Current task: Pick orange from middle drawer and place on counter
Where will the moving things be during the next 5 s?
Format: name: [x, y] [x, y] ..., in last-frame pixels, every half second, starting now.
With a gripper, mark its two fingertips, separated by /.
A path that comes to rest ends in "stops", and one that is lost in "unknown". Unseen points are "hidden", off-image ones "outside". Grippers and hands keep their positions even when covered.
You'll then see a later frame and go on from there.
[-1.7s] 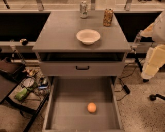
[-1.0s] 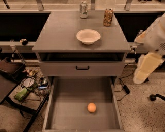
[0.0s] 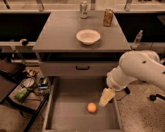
robot gripper with yellow fingers: [102, 105]/[107, 75] [97, 103]/[104, 77] [96, 104]/[103, 80] [96, 108]/[103, 85] [96, 112]/[103, 90] [93, 115]/[100, 95] [92, 117]/[97, 97] [90, 117]/[94, 99] [87, 116]/[91, 101] [88, 115]/[91, 102] [88, 113]/[90, 103]

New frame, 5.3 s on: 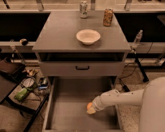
orange fruit: [91, 107] [93, 101] [95, 90] [94, 73] [91, 63] [86, 53] [74, 37] [64, 29] [57, 23] [56, 23] [55, 26]
robot gripper with yellow fingers: [88, 112]/[90, 104] [90, 108]/[92, 98] [91, 98]/[94, 87] [89, 80]/[92, 70] [86, 70]/[90, 60] [80, 60]/[84, 50] [68, 43]/[72, 34] [58, 33]/[62, 26] [51, 27]/[55, 21] [51, 26]/[54, 21] [50, 27]/[54, 23]

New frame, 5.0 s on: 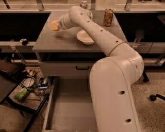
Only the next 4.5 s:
robot gripper with yellow fingers: [50, 27]/[54, 23] [50, 30]/[54, 26] [50, 30]/[54, 26] [50, 30]/[54, 25] [49, 31]/[54, 25] [45, 32]/[57, 21] [46, 31]/[58, 20] [60, 25]/[70, 12] [74, 20]/[83, 5] [83, 16]/[91, 0]

